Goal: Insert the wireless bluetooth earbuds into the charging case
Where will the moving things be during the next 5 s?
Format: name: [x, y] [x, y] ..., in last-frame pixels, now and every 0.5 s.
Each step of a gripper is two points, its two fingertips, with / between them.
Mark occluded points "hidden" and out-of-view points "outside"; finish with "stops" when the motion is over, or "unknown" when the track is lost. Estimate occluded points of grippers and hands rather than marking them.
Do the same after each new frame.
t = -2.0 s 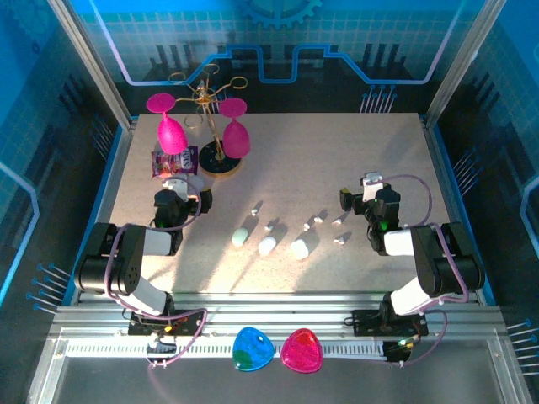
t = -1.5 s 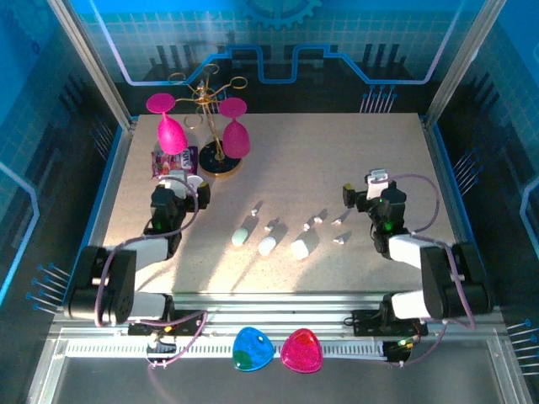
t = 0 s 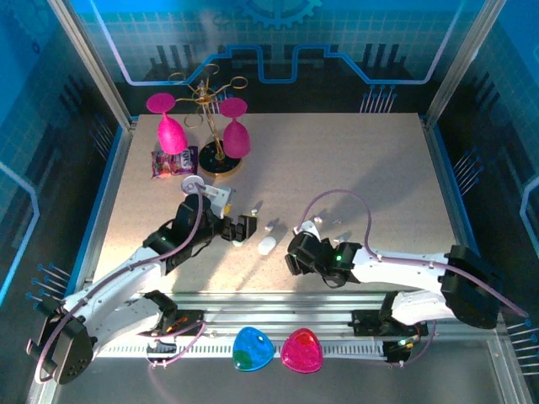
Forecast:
robot's left gripper: [230, 209]/[255, 219] [234, 214]/[258, 223] [235, 215]/[260, 225] [237, 214]/[261, 222] [254, 219]/[271, 226] [268, 221]/[274, 222] [268, 219]/[277, 221] [272, 219]/[277, 220] [274, 220]/[276, 221] [272, 215]/[273, 219] [274, 214]/[274, 219]
robot's right gripper: [294, 257]/[317, 247] [299, 256]/[314, 250] [296, 256]/[310, 250] [294, 250]/[303, 244] [289, 235]/[295, 225] [285, 231]/[290, 220] [283, 228]/[289, 217] [280, 225]/[285, 214] [276, 230]/[288, 208] [287, 218]/[300, 193] [282, 214]/[294, 194]

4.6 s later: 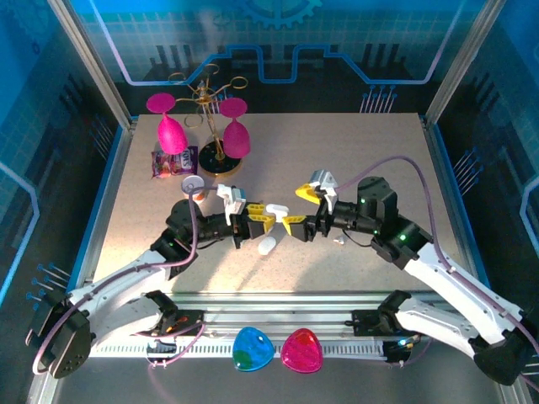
white charging case: [276, 213] [277, 214] [279, 216] [291, 206] [292, 202] [293, 203] [293, 204] [296, 204] [297, 197] [290, 191] [289, 201]
robot's left gripper: [273, 214]/[274, 218] [273, 215]/[274, 220] [277, 219]/[277, 224] [290, 210]/[290, 215] [291, 203]/[291, 208] [290, 201]/[289, 213] [290, 203]/[290, 213] [291, 206]/[291, 211] [297, 196]/[298, 201] [288, 188]/[288, 193] [286, 201]/[286, 207]
robot's right gripper: [285, 218]/[297, 194] [283, 212]/[295, 193] [289, 209]/[299, 188] [294, 218]/[302, 198] [296, 214]/[299, 204] [299, 213]/[300, 209] [299, 214]/[300, 211] [299, 216]/[301, 208] [313, 206]/[328, 187] [337, 212]/[358, 212] [337, 221]/[353, 226]

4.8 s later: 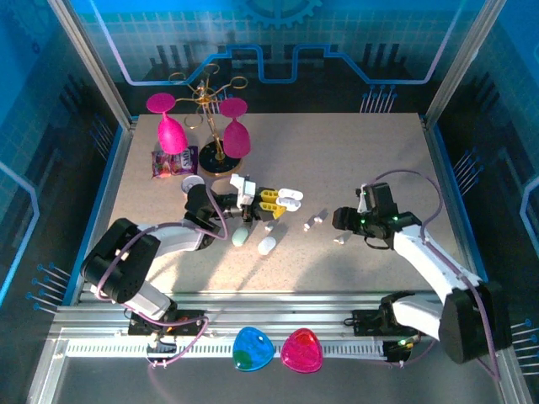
robot's right gripper: [337, 219]/[355, 223] [338, 227]/[352, 231] [335, 219]/[345, 222] [333, 215]/[343, 218] [330, 216]/[338, 218] [330, 217]/[339, 219] [327, 221]/[336, 222] [327, 223]/[336, 224] [326, 225]/[334, 225] [329, 225]/[334, 224] [319, 226]/[323, 225]

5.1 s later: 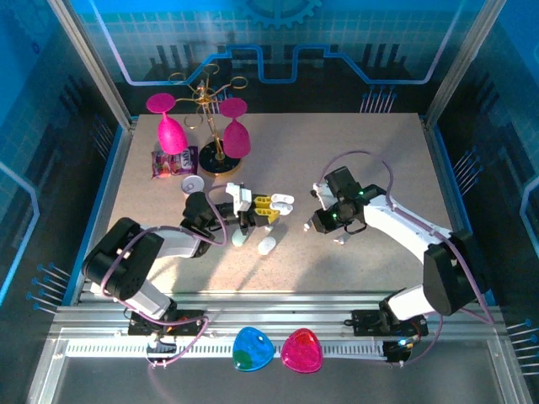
white charging case: [281, 205] [277, 203] [272, 201] [271, 201] [271, 200] [271, 200] [271, 200] [268, 198] [262, 194] [257, 190] [257, 190]
robot's left gripper: [278, 205]/[279, 210] [278, 203]/[279, 208] [269, 203]/[270, 207] [268, 202]/[269, 207] [268, 202]/[269, 206] [268, 202]/[269, 206] [268, 202]/[269, 206] [268, 202]/[269, 206] [265, 204]/[267, 209] [254, 193]/[256, 197] [253, 193]/[256, 197]
robot's right gripper: [317, 225]/[321, 223] [311, 231]/[315, 228] [310, 244]/[317, 240] [311, 240]/[325, 239] [307, 244]/[317, 247] [311, 229]/[320, 232] [311, 236]/[318, 239] [302, 229]/[311, 232] [290, 226]/[301, 226] [288, 238]/[299, 237] [293, 243]/[305, 240]

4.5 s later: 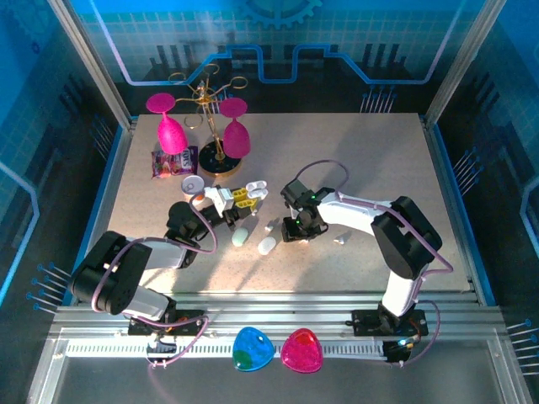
white charging case: [257, 190] [257, 190] [257, 190] [257, 190] [257, 190] [257, 190] [257, 190] [258, 191] [264, 193] [279, 196] [283, 195]
robot's left gripper: [254, 193]/[256, 197] [253, 193]/[256, 197] [253, 193]/[256, 197] [253, 193]/[256, 197] [253, 193]/[256, 197] [253, 193]/[256, 197] [253, 193]/[256, 197] [253, 193]/[256, 197] [263, 197]/[266, 201] [275, 198]/[278, 201] [281, 200]/[283, 204]
robot's right gripper: [288, 239]/[299, 237] [293, 243]/[305, 240] [306, 240]/[317, 243] [302, 242]/[310, 245] [305, 244]/[310, 245] [304, 241]/[309, 243] [302, 244]/[310, 246] [302, 245]/[307, 246] [305, 222]/[309, 224] [306, 195]/[310, 196] [299, 185]/[303, 186]

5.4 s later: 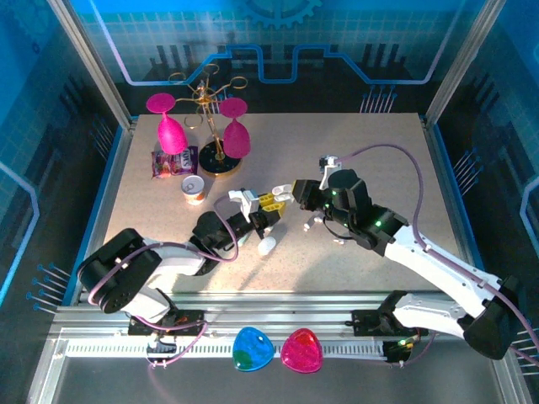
white earbud: hidden hidden hidden hidden [292, 189] [291, 189] [290, 190] [287, 190] [284, 191] stops
robot's left gripper: [281, 198]/[284, 202] [281, 194]/[284, 198] [281, 193]/[284, 196] [281, 193]/[284, 196] [281, 193]/[284, 196] [281, 193]/[284, 197] [282, 193]/[284, 197] [282, 192]/[285, 196] [276, 191]/[278, 194] [271, 193]/[273, 197] [272, 195]/[274, 199]
robot's right gripper: [295, 184]/[299, 184] [294, 186]/[298, 186] [291, 186]/[299, 186] [297, 185]/[310, 187] [303, 192]/[313, 194] [295, 195]/[306, 196] [300, 191]/[312, 192] [292, 192]/[305, 193] [317, 194]/[334, 198] [335, 229]/[352, 237] [328, 235]/[344, 242]

